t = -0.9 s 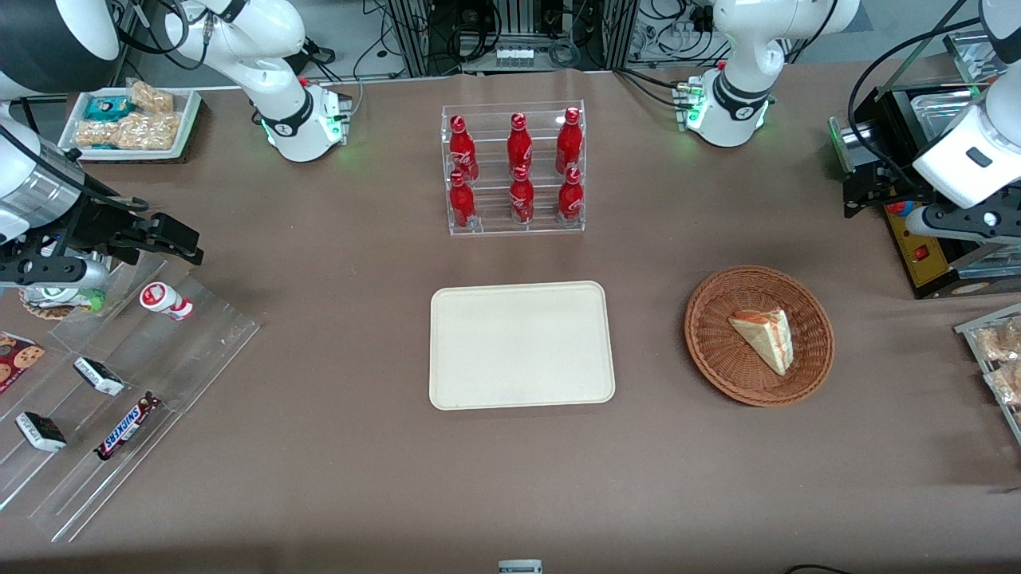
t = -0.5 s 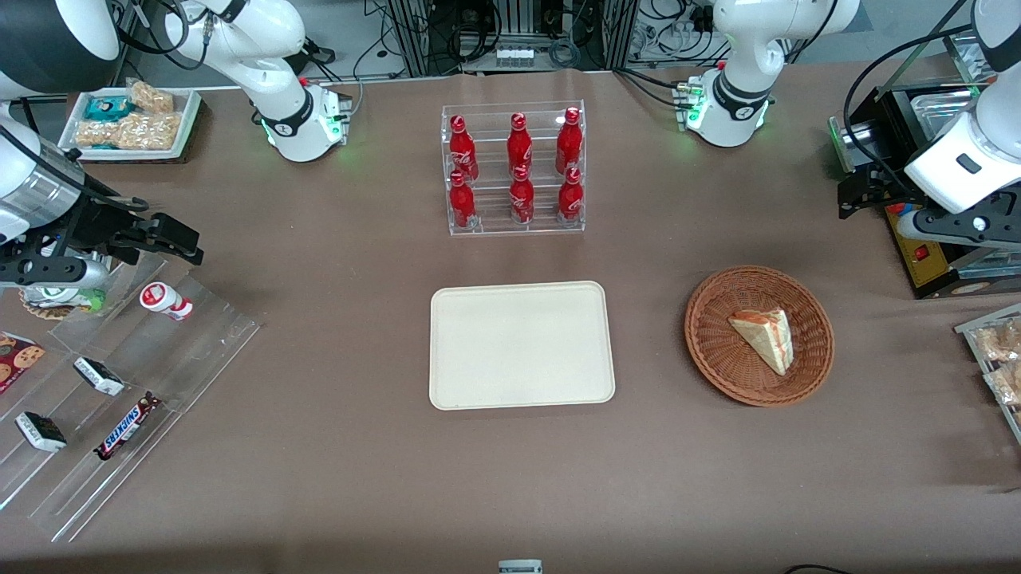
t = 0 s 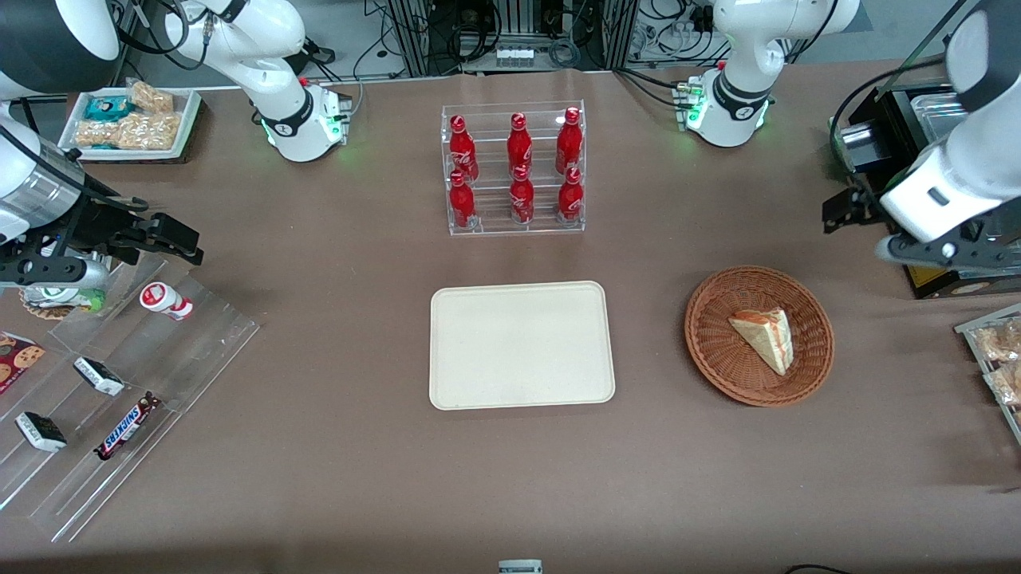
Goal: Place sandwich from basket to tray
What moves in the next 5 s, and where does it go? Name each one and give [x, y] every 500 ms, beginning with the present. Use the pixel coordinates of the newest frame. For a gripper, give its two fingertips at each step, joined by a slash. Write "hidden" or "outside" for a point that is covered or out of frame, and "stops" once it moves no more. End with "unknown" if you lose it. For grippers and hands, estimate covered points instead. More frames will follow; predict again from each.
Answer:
triangular sandwich: [766, 338] [766, 338] [766, 338] [766, 338] [727, 342] [665, 349] [604, 355] [531, 352] [525, 351] stops
gripper: [828, 230]/[891, 236] [779, 288]/[831, 291] [769, 314]/[813, 301] [761, 336]/[792, 310] [759, 332]/[776, 318] [730, 327]/[742, 321] [599, 328]/[607, 327] [530, 331]/[537, 330] [513, 334]/[535, 332] [532, 321]/[582, 310] [636, 329]/[688, 310]

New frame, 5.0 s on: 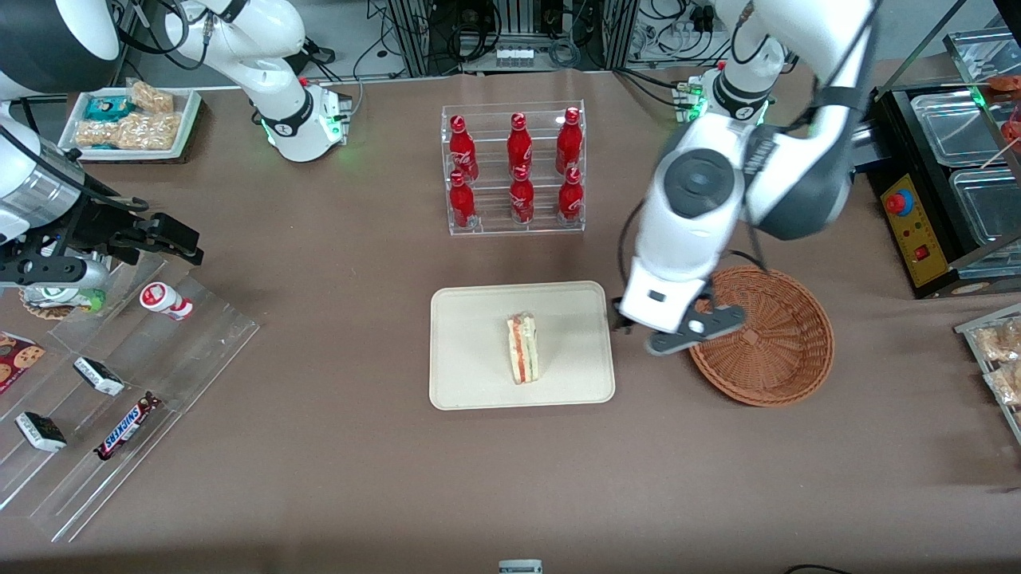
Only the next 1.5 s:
gripper: [629, 329]/[681, 310] [748, 295]/[806, 286] [821, 233]/[887, 237] [831, 225]/[898, 230]

